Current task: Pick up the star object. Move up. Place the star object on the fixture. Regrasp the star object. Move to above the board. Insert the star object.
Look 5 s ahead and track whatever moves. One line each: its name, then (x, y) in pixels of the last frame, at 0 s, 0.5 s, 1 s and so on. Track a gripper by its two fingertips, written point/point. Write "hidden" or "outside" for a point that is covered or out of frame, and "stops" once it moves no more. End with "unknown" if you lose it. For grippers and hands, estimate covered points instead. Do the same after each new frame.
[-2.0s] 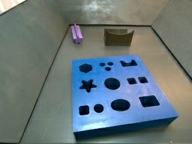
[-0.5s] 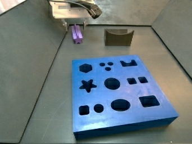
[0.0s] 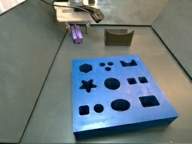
purple star peg: (77, 34) (79, 34) (80, 34) (80, 27) (80, 20) (80, 13) (79, 3) (80, 1) (86, 2) (97, 3) (106, 1)
gripper: (86, 33)/(72, 34) (82, 33)/(75, 33) (82, 32)/(76, 33) (83, 29)/(76, 29) (83, 22)/(76, 22) (82, 14)/(75, 14) (81, 3)/(74, 3) outside (95, 0)/(86, 1) (103, 1)/(94, 2) (110, 2)/(101, 2)

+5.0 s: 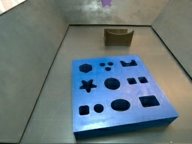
purple star peg: (106, 1) (112, 1) (117, 2) (120, 8) (121, 20) (120, 27) (120, 29) stops
gripper: (110, 2)/(101, 2) (117, 2)/(108, 2) (123, 2)/(114, 2) (123, 16)/(115, 16) (122, 30)/(115, 30) (128, 33)/(111, 33) (130, 20)/(112, 20) (135, 9)/(115, 8) outside outside outside

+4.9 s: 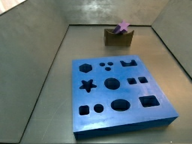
purple star peg: (120, 29) (120, 29) (120, 29) (120, 29) (120, 29) (120, 29) (120, 29) (119, 30) (119, 18) (118, 7) hidden
gripper: outside outside outside outside outside (135, 6)/(113, 5) (132, 21)/(112, 21) (125, 29)/(117, 29) (125, 17)/(116, 17) (125, 1)/(116, 1) outside

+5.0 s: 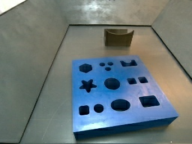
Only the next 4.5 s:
purple star peg: hidden hidden hidden hidden (92, 3) (92, 5) (85, 25) (84, 40) (85, 52) (85, 59)
gripper: outside outside outside outside outside outside outside (90, 33)/(70, 29) (95, 47)/(79, 42) (95, 51)/(79, 46)

